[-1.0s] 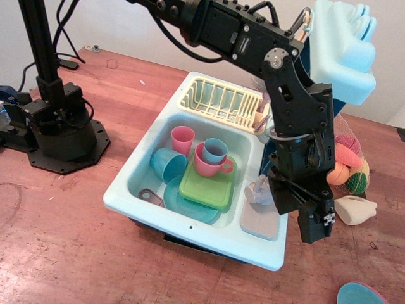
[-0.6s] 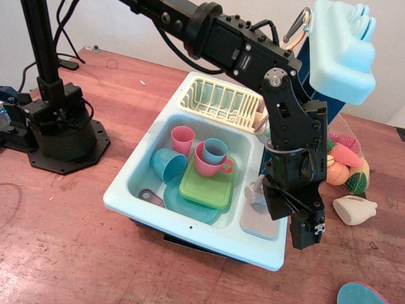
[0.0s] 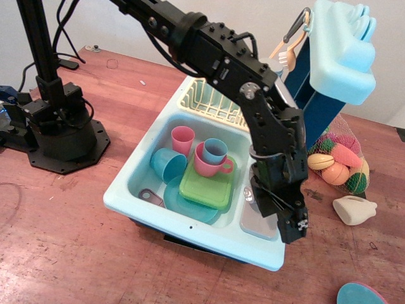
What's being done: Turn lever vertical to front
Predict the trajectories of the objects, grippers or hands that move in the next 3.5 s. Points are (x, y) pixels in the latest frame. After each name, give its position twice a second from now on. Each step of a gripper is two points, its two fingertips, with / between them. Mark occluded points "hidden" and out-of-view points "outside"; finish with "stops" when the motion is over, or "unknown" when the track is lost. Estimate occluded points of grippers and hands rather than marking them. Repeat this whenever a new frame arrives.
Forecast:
black robot gripper: (265, 216)/(287, 242) (241, 199)/(262, 217) (238, 201)/(261, 213) (233, 216)/(256, 229) (208, 203)/(230, 220) (188, 193)/(208, 208) stops

